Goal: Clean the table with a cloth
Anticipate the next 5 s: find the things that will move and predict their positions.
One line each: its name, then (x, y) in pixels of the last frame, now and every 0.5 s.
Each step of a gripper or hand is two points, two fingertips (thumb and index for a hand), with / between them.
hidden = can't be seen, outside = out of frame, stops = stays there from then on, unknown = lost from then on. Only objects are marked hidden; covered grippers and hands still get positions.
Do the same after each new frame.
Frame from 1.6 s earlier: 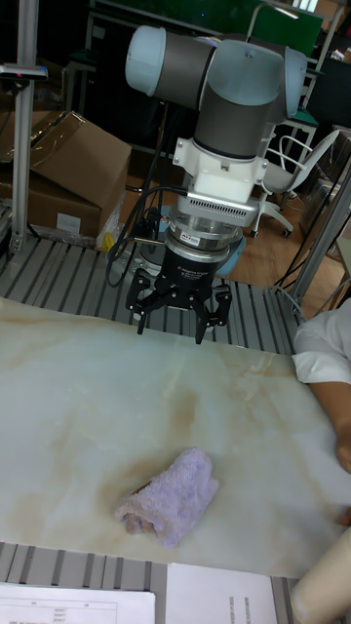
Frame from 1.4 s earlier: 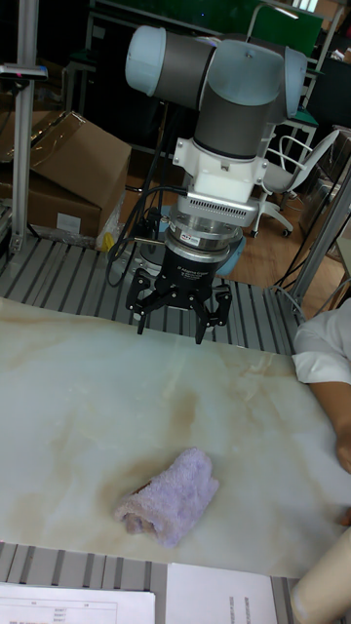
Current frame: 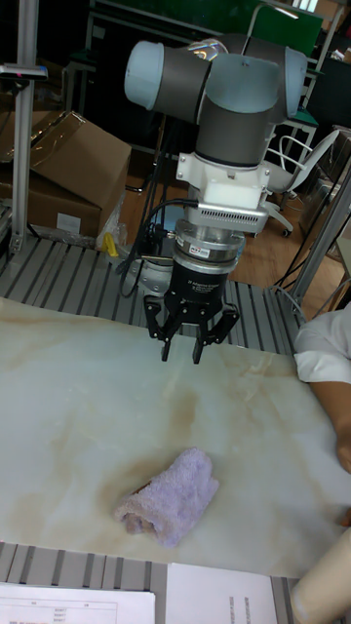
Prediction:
purple cloth: (170, 498) (170, 498) (170, 498) (170, 498) (170, 498) (170, 498) (170, 498) (177, 498) (194, 499) (204, 500) hidden
robot gripper: (164, 360)/(196, 363) (161, 369)/(192, 372) (158, 376)/(190, 379) (155, 376)/(193, 380) (156, 385)/(196, 389) (158, 396)/(197, 400) (158, 414)/(197, 419) (160, 432)/(200, 438) (166, 449)/(206, 454) (174, 461)/(214, 466) (196, 469)/(238, 476)
human hand: outside outside outside (330, 468)/(315, 482) (324, 471)/(309, 484) (310, 472)/(293, 479) (264, 466)/(233, 453) (238, 466)/(201, 442) (243, 475)/(208, 457) (245, 481)/(213, 466) outside

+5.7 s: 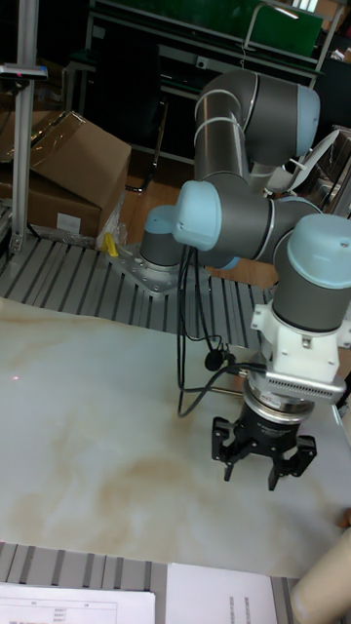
purple cloth: hidden (270, 419) (275, 416) (279, 409) (278, 389) (266, 369) (207, 350) (176, 343) (155, 343) (135, 343) (118, 340)
robot gripper: (227, 480)/(271, 490) (235, 475)/(277, 484) (243, 461)/(283, 468) (249, 447)/(288, 453) (249, 433)/(287, 438) (249, 418)/(285, 422) (246, 402)/(282, 405) (236, 393)/(271, 396) (213, 387)/(249, 389) (190, 381)/(227, 382) (163, 373)/(203, 374)
human hand: outside outside outside outside outside outside (202, 344)/(188, 324) (195, 344)/(181, 323) (177, 344)/(164, 323) (160, 343)/(147, 323) (146, 340)/(134, 321)

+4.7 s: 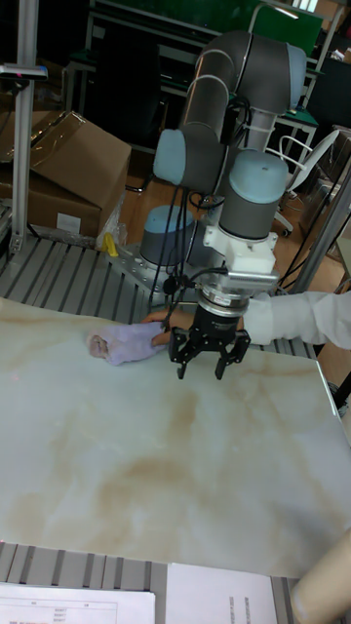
purple cloth: (127, 343) (112, 337) (97, 332) (86, 329) (78, 332) (70, 334) (61, 358) (45, 416) (30, 474) stops
robot gripper: (180, 378)/(218, 379) (151, 370)/(193, 370) (121, 361)/(168, 362) (98, 354)/(147, 354) (67, 341)/(117, 342) (37, 328)/(87, 329) (25, 326)/(75, 327) (25, 336)/(74, 336) (24, 345)/(74, 345) (21, 346)/(68, 345) (20, 360)/(66, 357)
human hand: (152, 343)/(140, 323) (142, 338)/(129, 320) (132, 334)/(118, 317) (124, 331)/(109, 315) (111, 330)/(99, 314) (98, 330)/(88, 313) (116, 350)/(106, 336) (174, 402)/(162, 393) (232, 453)/(218, 451) (260, 467)/(242, 471) (234, 473)/(214, 475)

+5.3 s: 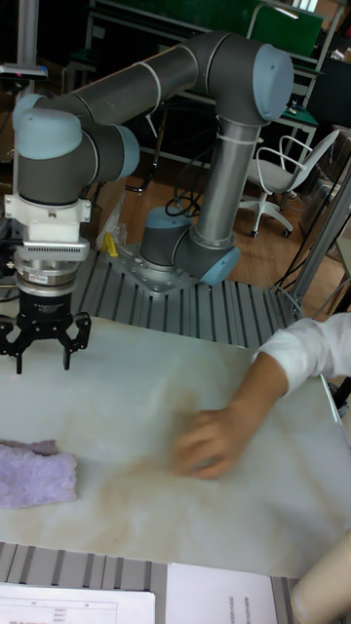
purple cloth: (30, 474) (65, 477) (107, 482) (133, 485) (133, 485) (133, 485) (130, 484) (128, 483) (123, 456) (119, 444) (117, 444)
robot gripper: (19, 373)/(67, 369) (22, 393)/(71, 387) (25, 418)/(77, 410) (53, 440)/(105, 433) (87, 466)/(143, 459) (96, 487)/(155, 477) (102, 495)/(141, 487) (108, 502)/(127, 497) (106, 474)/(119, 470) (105, 461)/(116, 457) (104, 463)/(116, 459)
human hand: (196, 474)/(177, 472) (192, 482)/(167, 474) (187, 491)/(154, 477) (267, 481)/(248, 480) (349, 461)/(348, 475) (349, 455)/(348, 469) stops

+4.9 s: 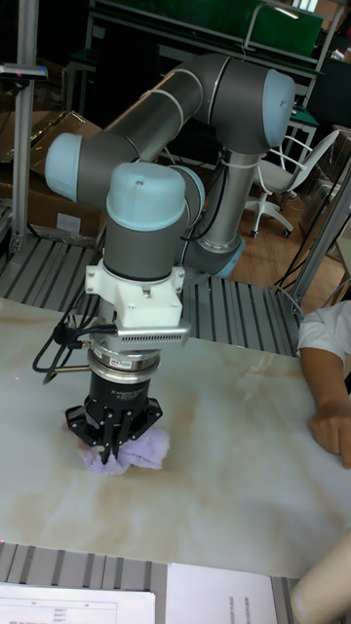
purple cloth: (117, 444) (122, 453) (123, 455) (114, 435) (104, 415) (106, 404) (108, 391) (111, 378) (107, 383) (103, 390) (100, 400)
robot gripper: (104, 463)/(116, 459) (107, 472)/(119, 468) (107, 474)/(119, 470) (99, 451)/(110, 447) (91, 428)/(101, 425) (92, 416)/(103, 413) (94, 401)/(104, 399) (96, 386)/(105, 384) (90, 394)/(99, 391) (87, 403)/(96, 400) (87, 415)/(98, 411)

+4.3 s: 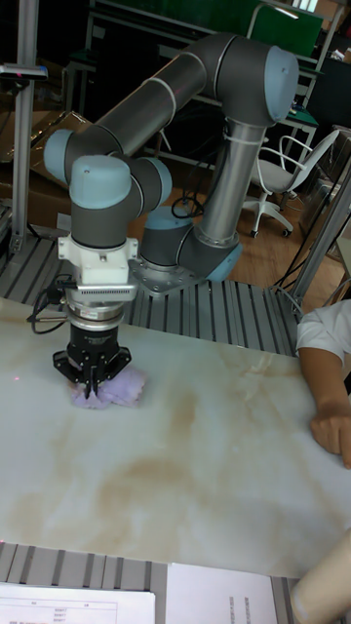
purple cloth: (104, 386) (101, 396) (99, 407) (91, 414) (87, 414) (86, 409) (85, 403) (85, 394) (86, 383) (88, 375) (94, 373)
robot gripper: (87, 398)/(96, 395) (87, 410)/(97, 407) (88, 422)/(98, 418) (86, 430)/(97, 423) (85, 428)/(95, 421) (83, 419)/(94, 413) (82, 411)/(92, 406) (80, 400)/(90, 395) (79, 386)/(88, 382) (81, 377)/(90, 374) (89, 376)/(98, 372)

